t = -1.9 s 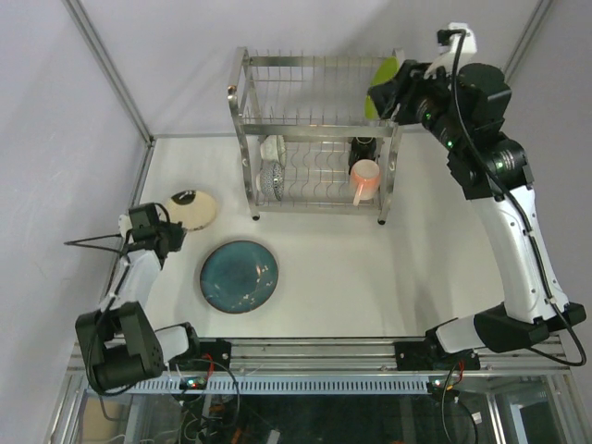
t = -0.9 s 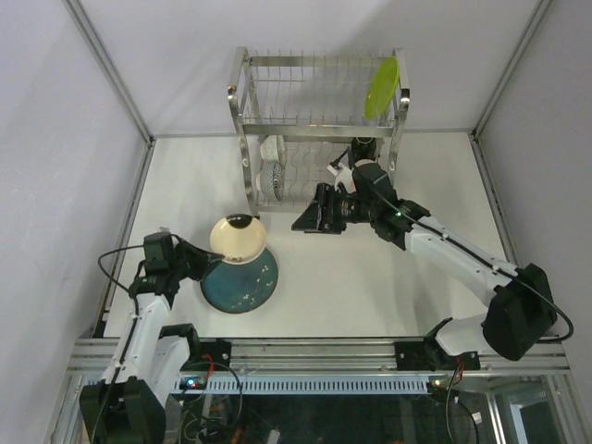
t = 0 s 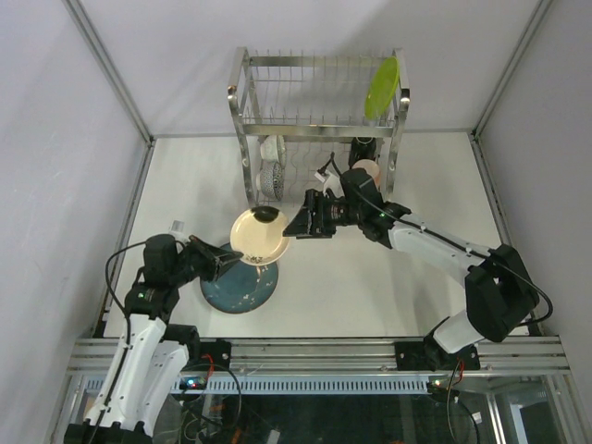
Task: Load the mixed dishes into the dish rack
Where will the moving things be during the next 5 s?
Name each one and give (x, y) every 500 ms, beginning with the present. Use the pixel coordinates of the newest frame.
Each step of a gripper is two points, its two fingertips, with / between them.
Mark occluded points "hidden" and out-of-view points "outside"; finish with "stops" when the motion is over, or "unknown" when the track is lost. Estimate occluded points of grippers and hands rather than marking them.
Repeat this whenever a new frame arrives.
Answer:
cream plate with dark patch: (260, 236) (263, 235) (287, 192) (325, 118) (350, 72) hidden hidden hidden hidden hidden hidden
robot's left gripper: (242, 255)/(242, 255) (245, 255)/(245, 255) (237, 253)/(242, 242) (198, 216)/(210, 200) (198, 189)/(212, 176) (199, 192)/(213, 179) (202, 194)/(215, 182) (199, 190)/(213, 178) (199, 190)/(213, 179) (198, 190)/(212, 179) (198, 209)/(213, 197)
robot's right gripper: (283, 234)/(295, 236) (276, 235)/(283, 237) (288, 233)/(289, 233) (334, 164)/(334, 164) (381, 56)/(381, 56) (376, 69)/(377, 69) (369, 73)/(370, 73) (371, 76)/(371, 76) (366, 82)/(367, 82) (360, 84)/(367, 85) (361, 80)/(378, 81)

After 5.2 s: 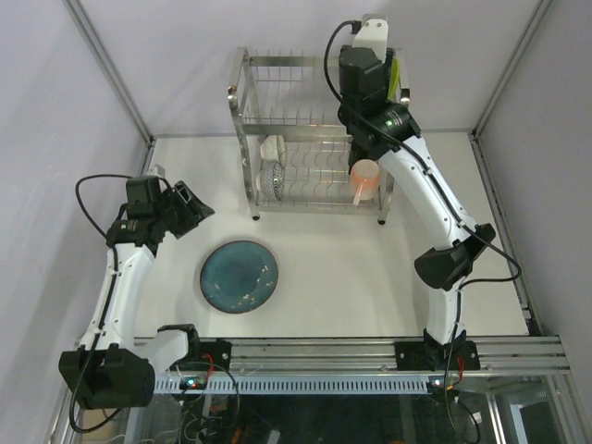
large teal plate: (239, 277) (239, 277) (239, 277) (239, 277) (239, 277) (238, 277) (236, 277) (236, 279) (249, 271) (269, 255) (287, 236)
robot's left gripper: (198, 222)/(212, 211) (194, 243)/(209, 232) (197, 259)/(210, 250) (203, 273)/(209, 270) (202, 282)/(208, 279) (207, 285)/(213, 283) (209, 285)/(215, 283) (208, 274)/(213, 272) (186, 217)/(197, 212) (189, 226)/(200, 220) (200, 208)/(212, 203)
robot's right gripper: (360, 70)/(379, 72) (358, 96)/(378, 96) (322, 246)/(337, 244) (286, 274)/(298, 276) (271, 274)/(282, 279) (262, 271)/(273, 276) (257, 272)/(263, 274) (261, 278)/(261, 278) (283, 281)/(283, 281) (298, 258)/(298, 258) (319, 241)/(319, 241)

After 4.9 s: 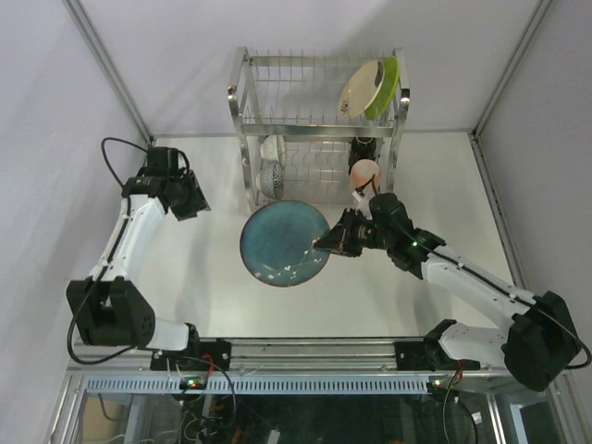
cream plate with dark patch: (361, 90) (361, 90) (361, 90) (361, 90) (366, 91) (375, 93) (376, 93) (376, 93) (376, 93) hidden hidden
large teal plate: (285, 243) (298, 205) (309, 162) (317, 120) (326, 87) (333, 69) (339, 66) (342, 70) (347, 56) (351, 45) (353, 50)
metal dish rack: (319, 133) (319, 133) (319, 133) (319, 133) (322, 137) (333, 143) stops
lime green plate: (382, 88) (382, 88) (382, 88) (382, 88) (386, 89) (394, 90) (395, 91) (395, 91) hidden (395, 91) (395, 91)
pink mug: (364, 180) (364, 180) (364, 180) (364, 180) (369, 181) (376, 183) stops
white bowl: (273, 152) (273, 152) (273, 152) (273, 152) (271, 158) (275, 171) stops
blue patterned bowl: (271, 181) hidden hidden (271, 181) (274, 187) (283, 198) stops
robot's left gripper: (197, 214)/(209, 208) (216, 197)/(226, 191) (231, 170)/(240, 164) (246, 166)/(254, 161) (250, 184)/(258, 179) (261, 194)/(270, 190) (235, 193)/(245, 188) (220, 213)/(231, 207) (219, 220)/(230, 215) (217, 226)/(229, 221) (216, 226)/(227, 221)
robot's right gripper: (315, 246)/(315, 246) (330, 217)/(330, 217) (345, 176)/(345, 176) (352, 137)/(352, 137) (358, 102)/(358, 102) (362, 87)/(362, 87) (366, 85)/(366, 85) (368, 85)/(368, 85) (366, 70)/(366, 70) (378, 61)/(378, 61) (377, 65)/(377, 65)

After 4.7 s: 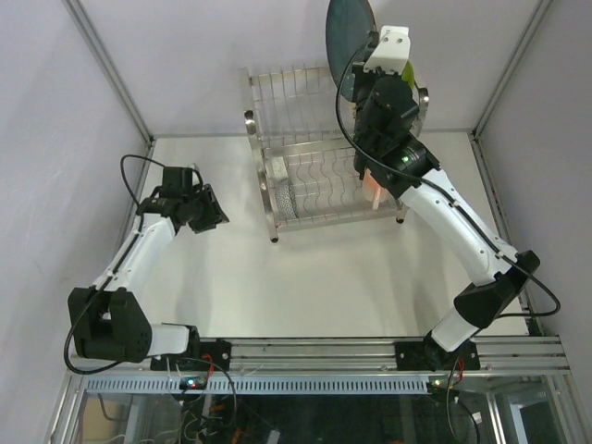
large teal plate: (352, 44) (354, 54) (351, 66) (348, 74) stops
robot's left gripper: (217, 225)/(228, 220) (215, 226)/(226, 221) (211, 229)/(223, 223) (209, 228)/(221, 223) (208, 228)/(219, 223) (208, 229)/(220, 224) (207, 230)/(219, 224) (183, 214)/(212, 200) (168, 232)/(200, 220) (159, 261)/(191, 251) (153, 259)/(184, 245)
robot's right gripper: (377, 60)/(377, 60) (376, 69)/(376, 69) (372, 81)/(372, 81) (366, 87)/(366, 87) (362, 91)/(362, 91) (368, 87)/(379, 89) (366, 78)/(389, 82) (396, 151)/(438, 156) (399, 224)/(436, 225) (409, 228)/(445, 231) (409, 240)/(445, 240)

